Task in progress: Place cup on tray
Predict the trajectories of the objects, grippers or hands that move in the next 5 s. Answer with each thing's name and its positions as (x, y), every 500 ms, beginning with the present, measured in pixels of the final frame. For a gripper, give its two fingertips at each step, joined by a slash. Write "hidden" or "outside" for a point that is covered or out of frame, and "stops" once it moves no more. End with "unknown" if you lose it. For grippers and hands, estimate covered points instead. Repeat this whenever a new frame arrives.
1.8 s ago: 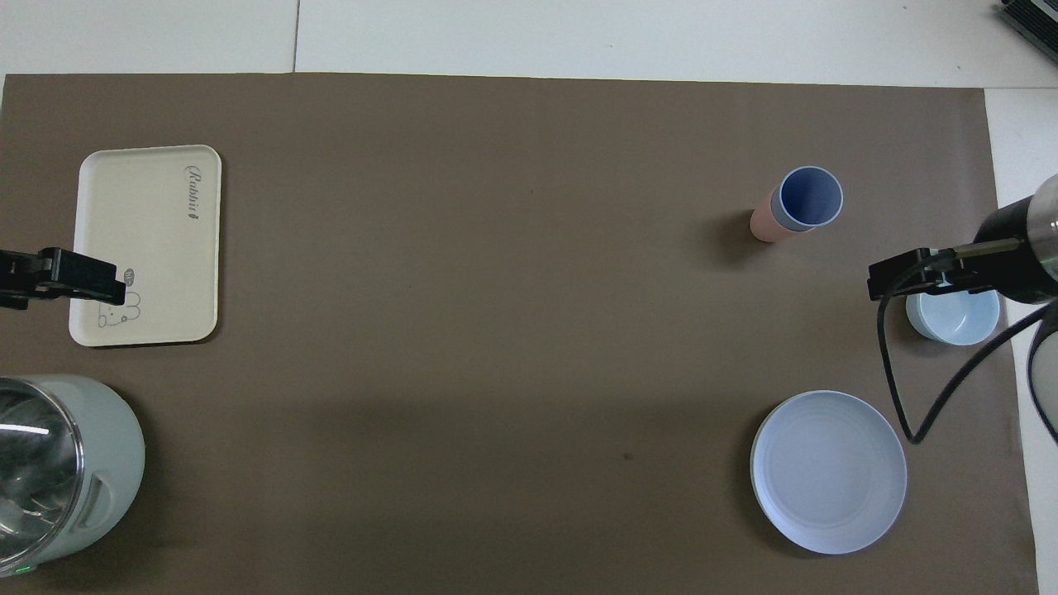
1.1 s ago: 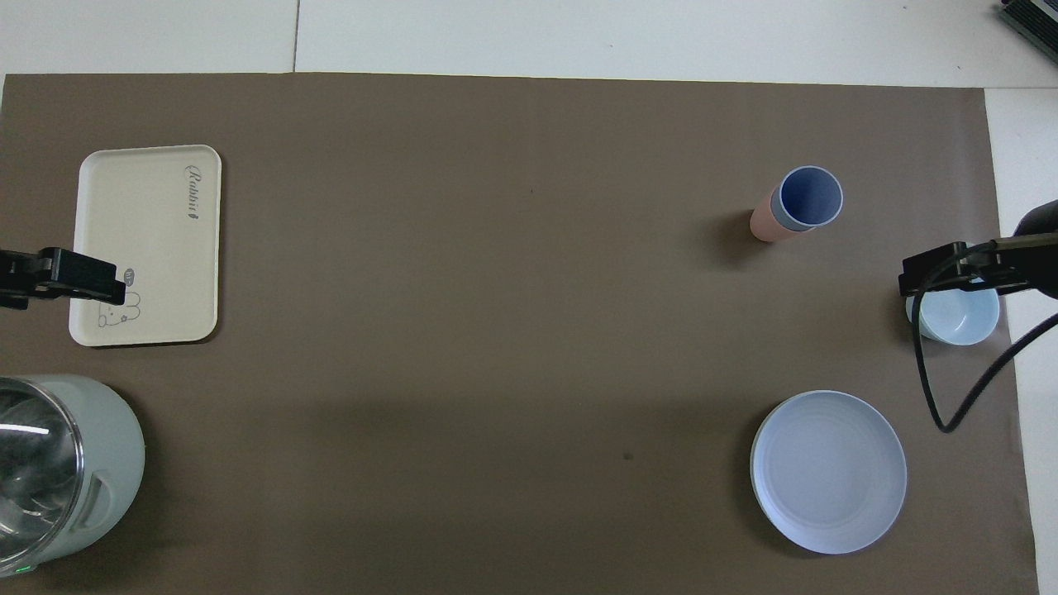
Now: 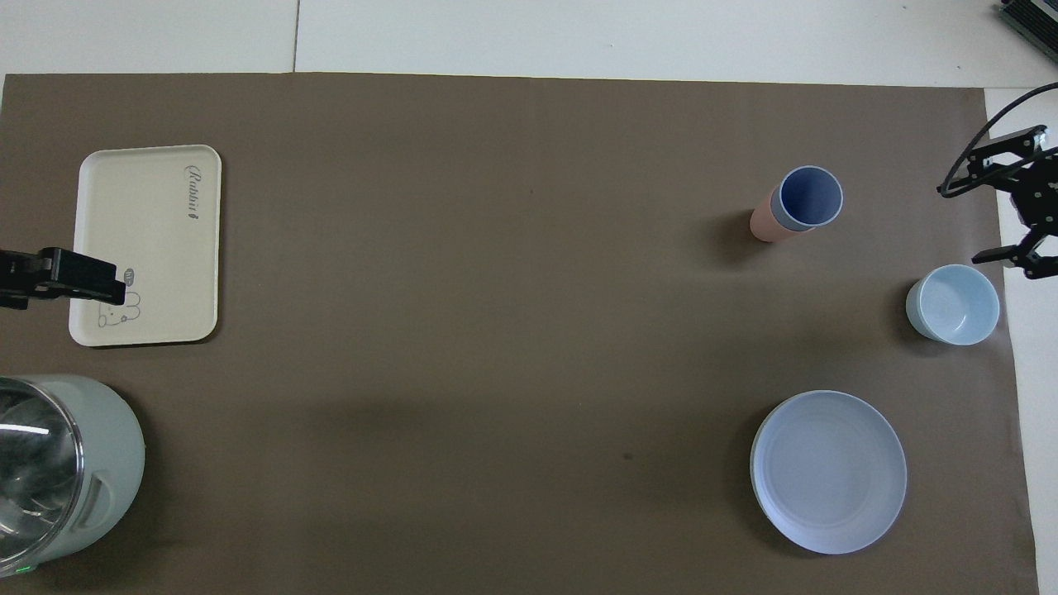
blue cup: (802, 202) (802, 202) (802, 202) (802, 202) (802, 202) (800, 202) (800, 202) (796, 197) (790, 189) (735, 160) (600, 157)
pink cup: (789, 210) (789, 210) (789, 210) (789, 210) (789, 210) (787, 210) (787, 210) (783, 206) (777, 197) (728, 172) (607, 169)
robot's right gripper: (978, 254)/(945, 188) (935, 223)/(916, 158) (881, 222)/(871, 161) (850, 234)/(840, 175) (828, 240)/(820, 182) (801, 253)/(794, 197) (778, 244)/(775, 188) (770, 237)/(769, 185) (758, 228)/(757, 180) (719, 198)/(722, 146) (593, 204)/(601, 150)

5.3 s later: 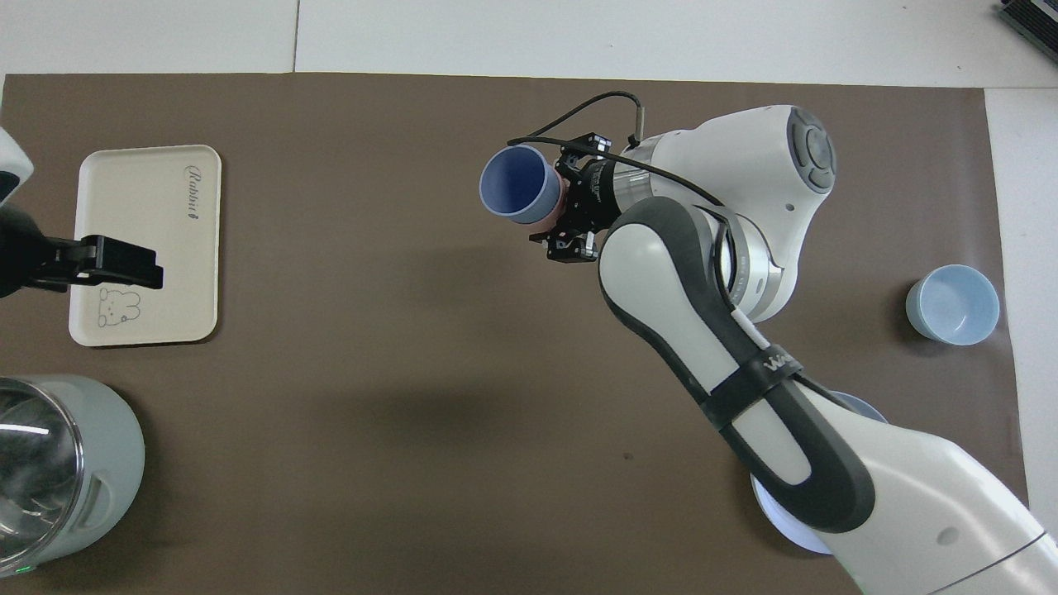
blue cup: (521, 185) (448, 243) (458, 240) (458, 240) (461, 238) (463, 234) (459, 230) (408, 234) (302, 247) (160, 232) (78, 220)
pink cup: (534, 195) (470, 246) (486, 243) (486, 243) (490, 241) (492, 241) (493, 240) (501, 231) (522, 212) (647, 159) (747, 168)
robot's left gripper: (153, 277)/(63, 281) (293, 222)/(237, 260) (392, 223)/(351, 269) (400, 217)/(363, 265) (429, 227)/(402, 255) (436, 232)/(424, 244) (431, 238)/(429, 240) (385, 230)/(383, 233) (256, 250)/(253, 252) (99, 231)/(95, 232) (31, 218)/(28, 219)
robot's right gripper: (534, 235)/(540, 180) (477, 284)/(479, 226) (488, 283)/(489, 222) (489, 283)/(490, 221) (491, 282)/(492, 219) (492, 280)/(494, 218) (495, 277)/(497, 215) (494, 278)/(496, 216) (520, 254)/(527, 193) (640, 199)/(651, 141) (725, 202)/(730, 146)

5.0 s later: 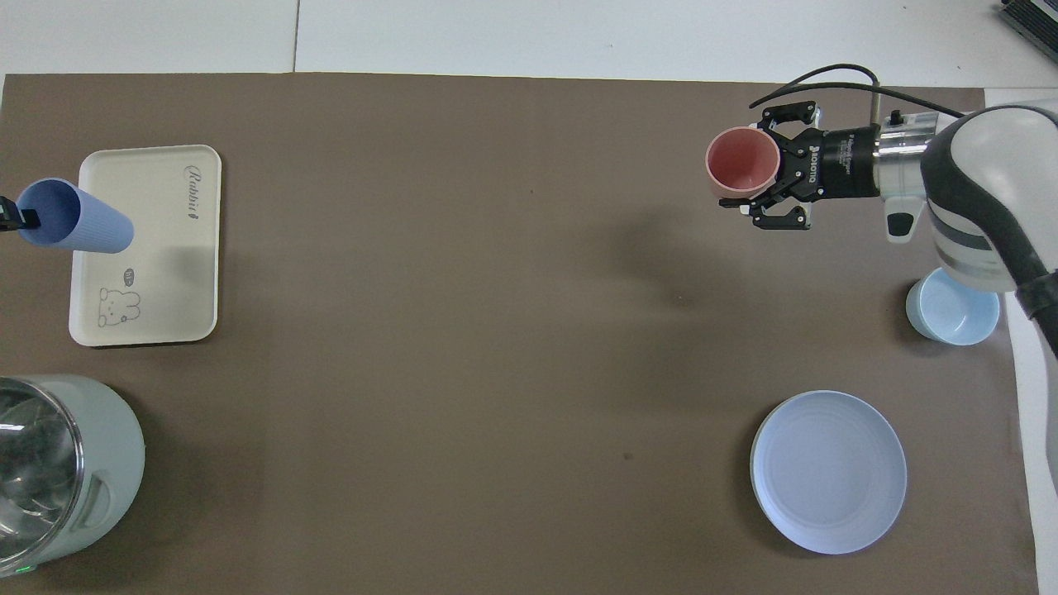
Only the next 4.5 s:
blue cup: (74, 218) (116, 245) (124, 251) stops
pink cup: (742, 165) (797, 195) (810, 203) (803, 203) stops
robot's left gripper: (27, 217)/(24, 218) (78, 244)/(75, 245) (98, 249)/(74, 254) (73, 239)/(8, 246) (73, 280)/outside (132, 313)/(44, 309) (97, 300)/(6, 298) (71, 308)/outside (101, 316)/(6, 310) (89, 307)/outside
robot's right gripper: (719, 200)/(725, 144) (772, 227)/(775, 176) (786, 233)/(790, 184) (778, 230)/(784, 183) (773, 236)/(779, 190) (797, 230)/(808, 170) (831, 250)/(836, 186) (851, 284)/(808, 238) (874, 274)/(804, 258) (958, 275)/(870, 262)

